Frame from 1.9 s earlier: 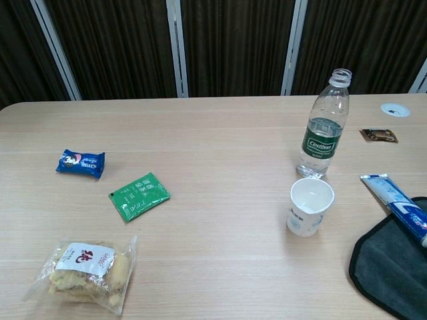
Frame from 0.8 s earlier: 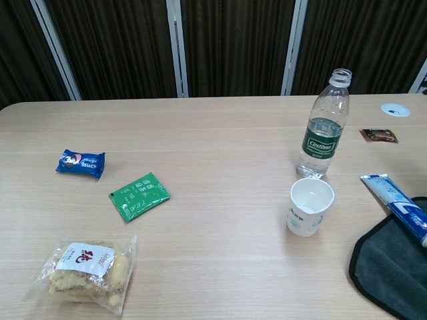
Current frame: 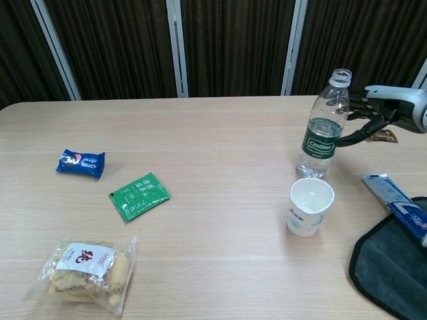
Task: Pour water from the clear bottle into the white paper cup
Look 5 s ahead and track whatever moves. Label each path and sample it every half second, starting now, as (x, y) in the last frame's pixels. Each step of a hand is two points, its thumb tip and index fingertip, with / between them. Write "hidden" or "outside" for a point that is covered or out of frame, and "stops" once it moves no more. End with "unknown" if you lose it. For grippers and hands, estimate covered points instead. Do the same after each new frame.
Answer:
clear water bottle with green label: (324, 128) (323, 128) (321, 126) (332, 116) (371, 113) (406, 125) (395, 145) (386, 154) (381, 154) (379, 149) (378, 147)
right robot hand: (332, 143)/(326, 101) (312, 141)/(309, 98) (303, 137)/(305, 103) (310, 126)/(314, 101) (349, 129)/(349, 96) (390, 150)/(380, 100) (387, 171)/(367, 124) (379, 178)/(355, 133) (377, 177)/(351, 133) (378, 172)/(349, 128) (378, 169)/(348, 126)

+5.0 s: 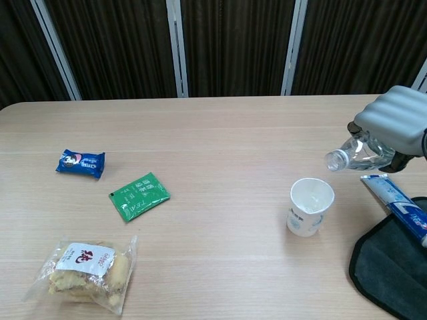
clear water bottle with green label: (378, 147) (377, 147) (377, 148) (377, 148) (376, 150) (371, 147) (355, 120) (330, 120) (321, 125) (324, 131) (329, 135)
right robot hand: (378, 169)/(348, 126) (378, 168)/(348, 125) (379, 169)/(348, 127) (379, 169)/(348, 127) (378, 170)/(347, 129) (365, 169)/(343, 125) (334, 138)/(335, 102) (306, 129)/(314, 103) (297, 132)/(306, 108) (302, 142)/(307, 111) (312, 155)/(309, 104)

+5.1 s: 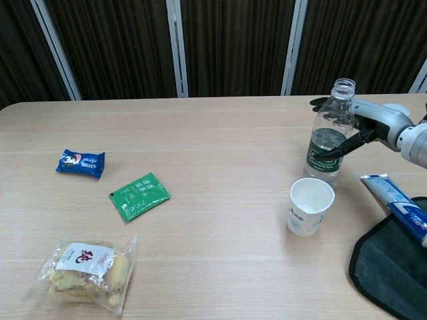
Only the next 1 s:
right robot hand: (314, 157)/(310, 103) (352, 175)/(334, 112) outside

